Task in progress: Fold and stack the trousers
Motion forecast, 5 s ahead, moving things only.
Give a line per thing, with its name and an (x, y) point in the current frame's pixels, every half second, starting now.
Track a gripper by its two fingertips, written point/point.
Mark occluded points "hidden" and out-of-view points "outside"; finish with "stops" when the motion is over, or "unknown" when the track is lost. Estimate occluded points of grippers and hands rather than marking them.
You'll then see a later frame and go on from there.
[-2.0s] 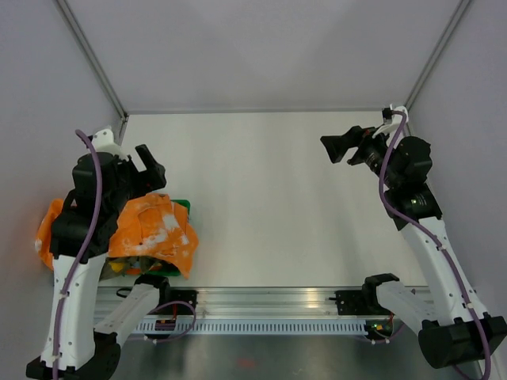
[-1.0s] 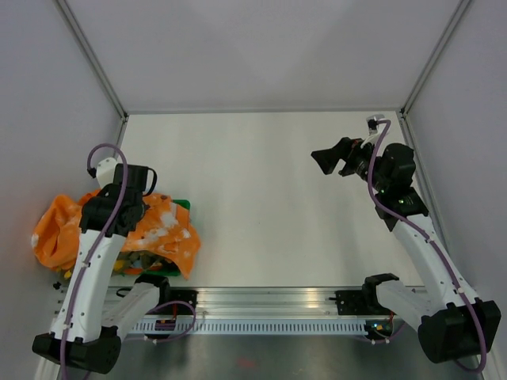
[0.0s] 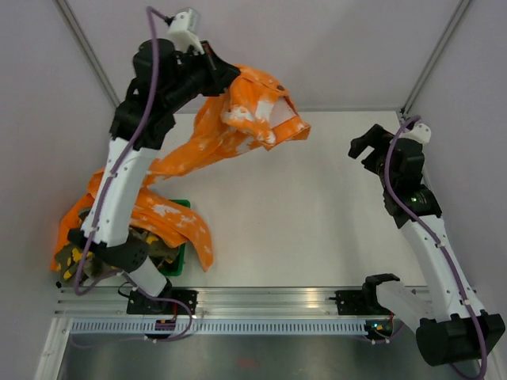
orange tie-dye trousers: (202, 154) (242, 177) (277, 199) (280, 207) (283, 215) (288, 214) (299, 205) (304, 179) (300, 184) (299, 184) (298, 165)
robot's left gripper: (238, 70)/(238, 70) (333, 136)/(333, 136) (344, 186)/(344, 186) (335, 219)/(358, 226) (246, 162)/(271, 156) (251, 189)/(268, 183) (251, 160)/(251, 160) (217, 107)/(243, 102) (234, 170)/(255, 170) (252, 172)/(264, 173) (232, 129)/(232, 129)
robot's right gripper: (354, 140)/(377, 153) (405, 132)/(430, 154) (410, 142)/(437, 164) (385, 163)/(410, 181) (365, 208)/(386, 223) (373, 209)/(378, 213) (382, 163)/(382, 163) (384, 106)/(385, 106) (359, 129)/(380, 136) (358, 126)/(379, 134) (356, 130)/(376, 137)

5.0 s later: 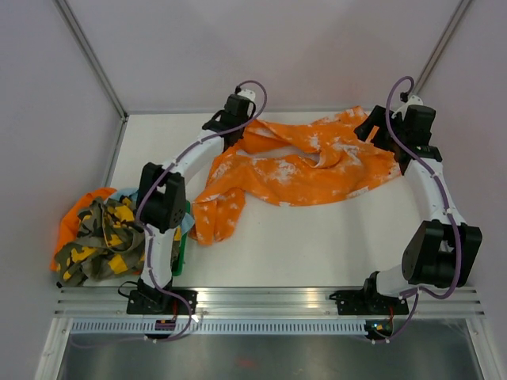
orange tie-dye trousers: (298, 165) (280, 155) (276, 154) (276, 155) (295, 165) (307, 172) (307, 171) (309, 171) (307, 171) (293, 170) (291, 172)
robot's left gripper: (232, 128)/(232, 128) (222, 97)/(245, 109) (179, 115)/(205, 109) (171, 146)/(191, 134) (175, 158)/(194, 146) (181, 152)/(192, 134) (205, 154)/(211, 135) (208, 135)/(209, 131) (191, 120)/(191, 120) (182, 78)/(182, 78) (163, 152)/(179, 136)
robot's right gripper: (356, 130)/(376, 137) (353, 139)/(372, 147) (346, 139)/(365, 145) (321, 146)/(339, 145) (349, 164)/(349, 164) (382, 185)/(384, 186) (373, 161)/(388, 167) (371, 153)/(387, 159) (371, 150)/(387, 157) (360, 153)/(375, 161) (346, 148)/(364, 155)

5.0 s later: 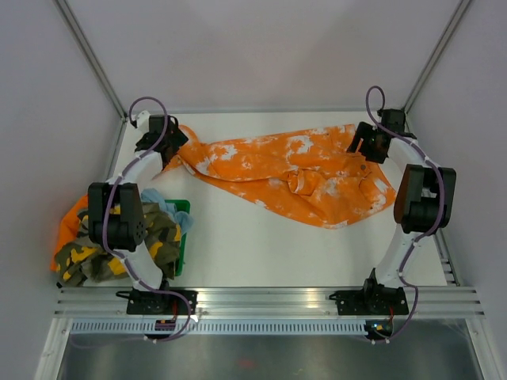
orange tie-dye trousers: (292, 172) (291, 172) (295, 172) (305, 172) (305, 172) (304, 171) (298, 164) (300, 167) stops
robot's left gripper: (164, 154)/(180, 139) (138, 143)/(149, 121) (163, 154)/(167, 132) (165, 149)/(170, 129) (176, 140)/(180, 131) (163, 130)/(163, 130) (110, 102)/(110, 102) (123, 91)/(123, 91) (138, 118)/(141, 110) (143, 117)/(151, 98) (178, 179)/(181, 166)
robot's right gripper: (347, 151)/(365, 158) (337, 147)/(354, 151) (356, 150)/(356, 150) (379, 155)/(379, 155) (378, 156)/(378, 156) (378, 156)/(378, 156) (379, 155)/(379, 155) (379, 149)/(379, 149) (370, 147)/(373, 149) (335, 132)/(347, 136) (336, 148)/(348, 152)

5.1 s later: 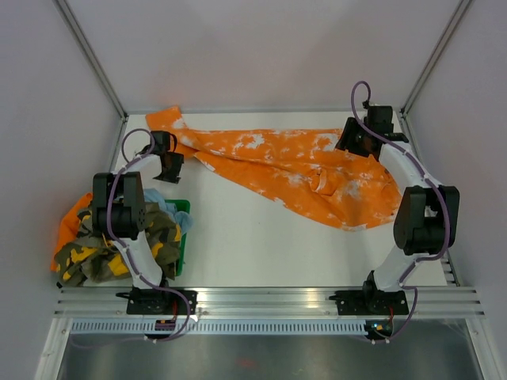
orange tie-dye trousers: (301, 169) (301, 169) (301, 169) (301, 169) (301, 169) (301, 169) (300, 170) (300, 171) (288, 175) (284, 177) (282, 177)
robot's left gripper: (179, 177)/(182, 164) (187, 159)/(187, 157) (167, 161)/(167, 161) (176, 171)/(181, 157) (180, 164)/(184, 152) (179, 159)/(181, 146) (184, 159)/(186, 149) (180, 155)/(180, 155) (149, 172)/(149, 172) (148, 192)/(150, 188) (133, 146)/(145, 124)
robot's right gripper: (337, 146)/(350, 150) (338, 150)/(351, 154) (341, 151)/(354, 155) (340, 157)/(353, 161) (337, 161)/(350, 165) (336, 163)/(349, 167) (336, 164)/(349, 168) (337, 163)/(350, 168) (336, 163)/(349, 169) (337, 156)/(350, 161) (339, 159)/(352, 164)

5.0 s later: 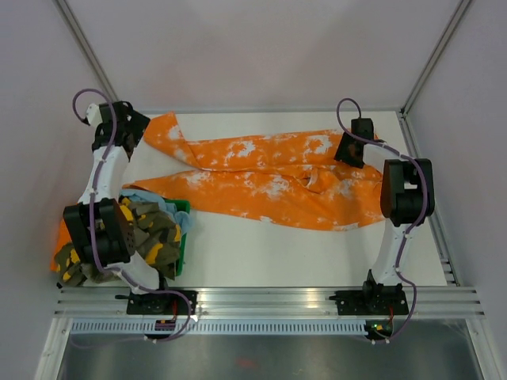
robot's left gripper: (133, 146)/(145, 124) (175, 144)/(191, 129) (169, 148)/(188, 138) (174, 150)/(190, 144) (181, 149)/(181, 149) (174, 134)/(178, 127) (159, 130)/(173, 116) (190, 116)/(208, 122) (182, 127)/(197, 136) (180, 123)/(192, 130) (180, 126)/(180, 126)
robot's right gripper: (339, 159)/(352, 164) (340, 156)/(352, 161) (339, 158)/(352, 163) (339, 158)/(352, 163) (340, 159)/(350, 163) (348, 156)/(351, 158) stops

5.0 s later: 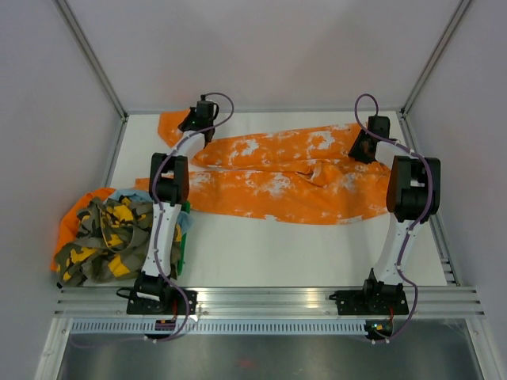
orange tie-dye trousers: (284, 173) (285, 171) (283, 172) (281, 173) (281, 173) (280, 170) (280, 166) stops
robot's left gripper: (180, 127)/(180, 127) (149, 103)/(149, 103) (160, 149)/(160, 149) (147, 137)/(153, 117) (182, 129)/(182, 129) (191, 153)/(191, 153) (201, 134)/(201, 134) (200, 130)/(208, 123) (159, 94)/(182, 86) (167, 150)/(189, 147) (164, 150)/(185, 145)
robot's right gripper: (350, 156)/(356, 159) (346, 151)/(352, 154) (345, 151)/(350, 154) (338, 145)/(346, 148) (335, 130)/(335, 130) (337, 143)/(337, 143) (348, 138)/(348, 138) (349, 134)/(349, 134) (348, 107)/(369, 113) (342, 142)/(363, 148) (341, 146)/(362, 151)

